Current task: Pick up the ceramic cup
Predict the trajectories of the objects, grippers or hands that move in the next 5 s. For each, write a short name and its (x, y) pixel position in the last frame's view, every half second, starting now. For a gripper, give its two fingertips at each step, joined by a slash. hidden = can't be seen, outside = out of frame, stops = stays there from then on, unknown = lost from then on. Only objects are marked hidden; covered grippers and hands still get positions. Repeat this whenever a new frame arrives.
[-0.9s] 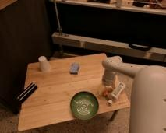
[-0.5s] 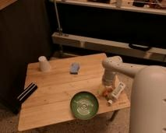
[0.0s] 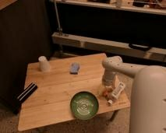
robot's right gripper: (99, 93)/(111, 86) (99, 93)/(111, 86) (99, 93)/(111, 87) (97, 89)/(108, 81) (84, 82)/(94, 72) (84, 82)/(94, 72) (84, 82)/(94, 72) (80, 80)/(89, 69) (77, 79)/(85, 67) (76, 78)/(85, 67) (67, 72)/(75, 60)

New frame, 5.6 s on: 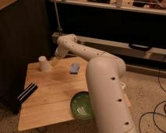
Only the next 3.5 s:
white ceramic cup: (44, 64) (44, 64) (44, 64) (44, 65) (43, 66) (42, 66) (47, 68) (51, 69)
robot's right gripper: (51, 64)/(57, 52) (43, 63)/(49, 52) (40, 66)/(45, 54) (36, 69)/(41, 56) (37, 68)/(41, 57) (39, 66)/(40, 62) (42, 63)/(43, 62) (52, 65)/(52, 65)

